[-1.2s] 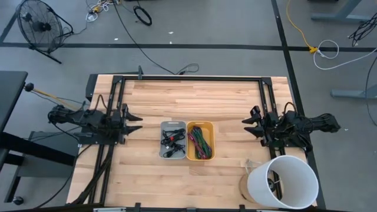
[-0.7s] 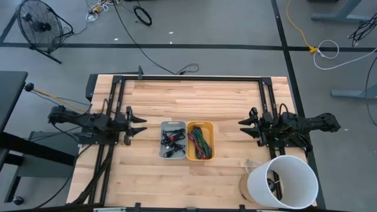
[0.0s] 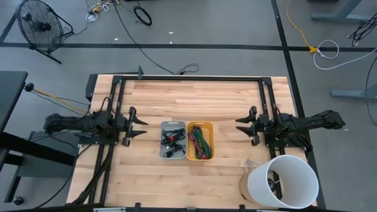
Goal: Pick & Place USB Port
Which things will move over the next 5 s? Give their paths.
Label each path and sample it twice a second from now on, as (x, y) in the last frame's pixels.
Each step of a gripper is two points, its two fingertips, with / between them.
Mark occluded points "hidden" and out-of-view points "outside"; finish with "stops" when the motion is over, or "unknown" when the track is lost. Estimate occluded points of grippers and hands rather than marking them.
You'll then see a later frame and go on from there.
robot's left gripper: (148, 125)/(147, 132) (148, 125)/(146, 131) (147, 128)/(144, 135) (149, 124)/(147, 131) (147, 123)/(145, 130) (148, 116)/(148, 122) (148, 123)/(147, 130) stops
robot's right gripper: (236, 128)/(235, 122) (234, 123)/(235, 118) (235, 136)/(234, 130) stops

